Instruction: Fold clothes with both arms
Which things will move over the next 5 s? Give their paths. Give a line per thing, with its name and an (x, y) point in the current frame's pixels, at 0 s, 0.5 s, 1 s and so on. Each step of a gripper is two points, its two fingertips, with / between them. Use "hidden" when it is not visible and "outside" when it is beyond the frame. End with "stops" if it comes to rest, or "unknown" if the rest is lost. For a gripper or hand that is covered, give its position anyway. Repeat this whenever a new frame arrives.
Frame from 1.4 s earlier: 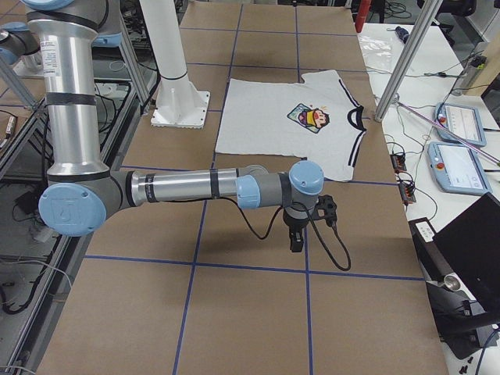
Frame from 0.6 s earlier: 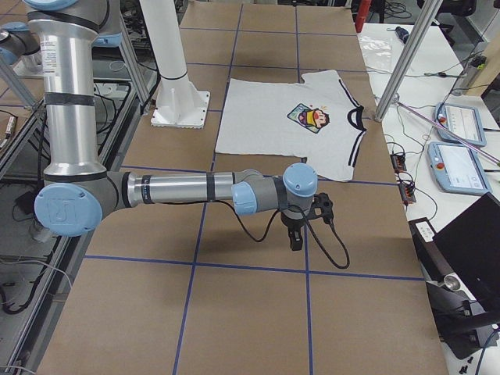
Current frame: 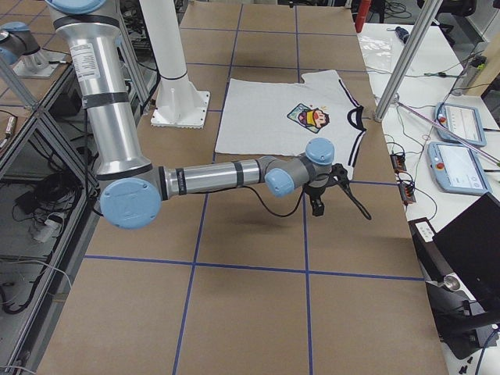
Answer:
robot's left gripper: (295, 4)/(291, 9) (294, 4)/(291, 9) (295, 4)/(291, 9) (294, 4)/(291, 9) (294, 4)/(291, 9) (294, 4)/(291, 9) (295, 3)/(291, 8) (295, 3)/(291, 8) (295, 4)/(291, 8) (299, 12)/(295, 16) (308, 35)/(305, 39)
robot's right gripper: (307, 194)/(314, 215) (335, 166)/(337, 184) (345, 165)/(346, 182) (347, 171)/(347, 185) (349, 175)/(349, 182) (348, 161)/(348, 161) (341, 141)/(341, 141) (347, 135)/(347, 135) (348, 137)/(348, 137) (346, 124)/(347, 135) (332, 123)/(331, 138)

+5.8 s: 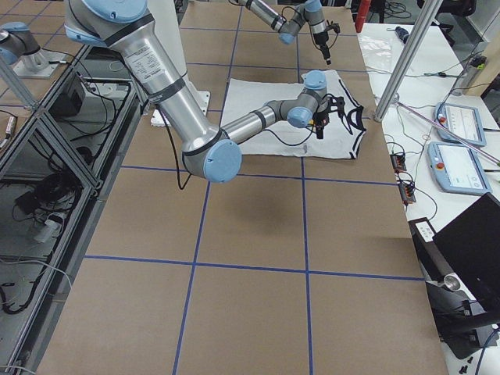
robot's left gripper: (326, 60)/(329, 65) (330, 70)/(332, 75) (331, 71)/(333, 75) (333, 74)/(333, 74) (340, 74)/(340, 74) (331, 89)/(331, 89) (334, 94)/(334, 94) (342, 89)/(342, 89) (340, 91)/(343, 93) (328, 84)/(332, 86) (302, 66)/(303, 66)
robot's right gripper: (321, 122)/(321, 138) (320, 124)/(320, 141) (317, 125)/(318, 141) (316, 124)/(317, 140) (316, 124)/(316, 140) (315, 124)/(316, 140) (315, 124)/(316, 140) (315, 125)/(315, 141) (314, 124)/(315, 140) (298, 122)/(296, 139) (257, 124)/(249, 139)

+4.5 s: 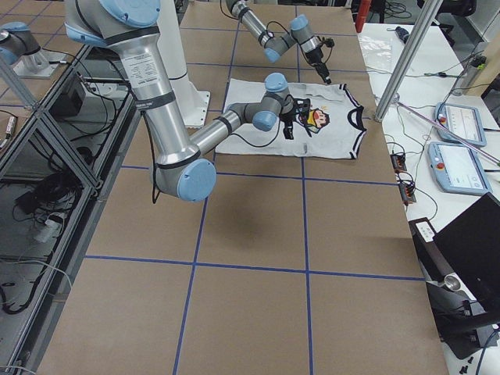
robot's left gripper: (327, 83)/(331, 85) (301, 65)/(302, 65) (295, 61)/(296, 61) (295, 60)/(296, 59) (295, 61)/(296, 60) (294, 61)/(296, 60) (285, 67)/(288, 66) (259, 69)/(261, 71) (243, 70)/(247, 75) (233, 76)/(237, 81) (231, 78)/(235, 83)
robot's right gripper: (296, 122)/(294, 138) (256, 125)/(248, 139) (238, 138)/(225, 150) (227, 143)/(213, 153) (223, 146)/(213, 153) (219, 150)/(218, 151) (219, 143)/(219, 144) (221, 140)/(221, 140) stops

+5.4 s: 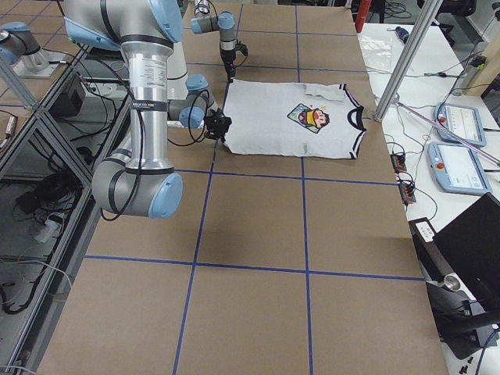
white printed T-shirt: (291, 119) (291, 118) (290, 117) (288, 116) (287, 114) (296, 115) (302, 116) (305, 116) stops
robot's left gripper: (230, 81)/(232, 84) (231, 81)/(231, 81) (223, 68)/(223, 69) (214, 59)/(214, 59) (240, 55)/(240, 55) (282, 58)/(282, 58) (304, 65)/(304, 65) (315, 71)/(315, 71) (319, 72)/(319, 72) stops
robot's right gripper: (224, 142)/(224, 142) (225, 141)/(224, 142) (217, 135)/(216, 136) (207, 123)/(207, 123) (233, 120)/(233, 121) (283, 127)/(283, 128) (318, 141)/(318, 141) (327, 144)/(327, 145) (333, 148)/(332, 148) (336, 143)/(334, 145) (328, 134)/(324, 139)

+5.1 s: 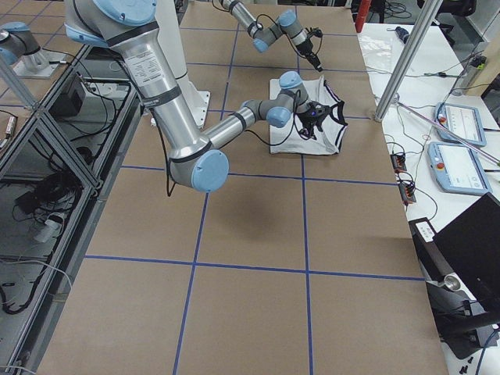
white printed T-shirt: (306, 116) (306, 116) (306, 116) (306, 116) (300, 119) (291, 122) (263, 126) (240, 129) stops
robot's left gripper: (318, 70)/(321, 72) (318, 69)/(321, 71) (318, 69)/(321, 70) (318, 69)/(321, 70) (318, 69)/(321, 70) (312, 68)/(315, 68) (295, 67)/(299, 66) (269, 65)/(274, 64) (253, 74)/(260, 76) (249, 88)/(256, 92) (250, 90)/(256, 93)
robot's right gripper: (321, 133)/(317, 139) (287, 141)/(280, 149) (280, 146)/(271, 154) (277, 148)/(271, 154) (273, 151)/(273, 151) (249, 144)/(248, 144) (203, 130)/(202, 130) (187, 119)/(183, 124) (229, 119)/(216, 132) (259, 115)/(245, 128) (262, 116)/(248, 129)

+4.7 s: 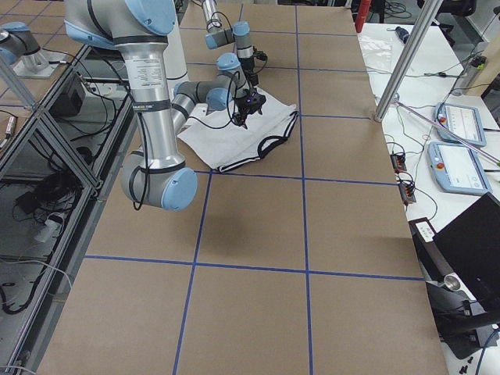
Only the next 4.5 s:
white printed T-shirt: (240, 129) (240, 129) (253, 123) (268, 116) (280, 114) stops
robot's left gripper: (249, 89)/(256, 93) (252, 90)/(256, 92) (263, 87)/(263, 87) (296, 79)/(296, 79) (325, 84)/(326, 84) (328, 83)/(331, 84) (325, 75)/(330, 76) stops
robot's right gripper: (260, 115)/(247, 128) (262, 116)/(248, 129) (262, 117)/(249, 130) (262, 117)/(249, 130) (265, 112)/(252, 126) (263, 107)/(251, 121) (246, 113)/(243, 126) (241, 117)/(245, 127) (239, 121)/(242, 130) (236, 131)/(240, 140)

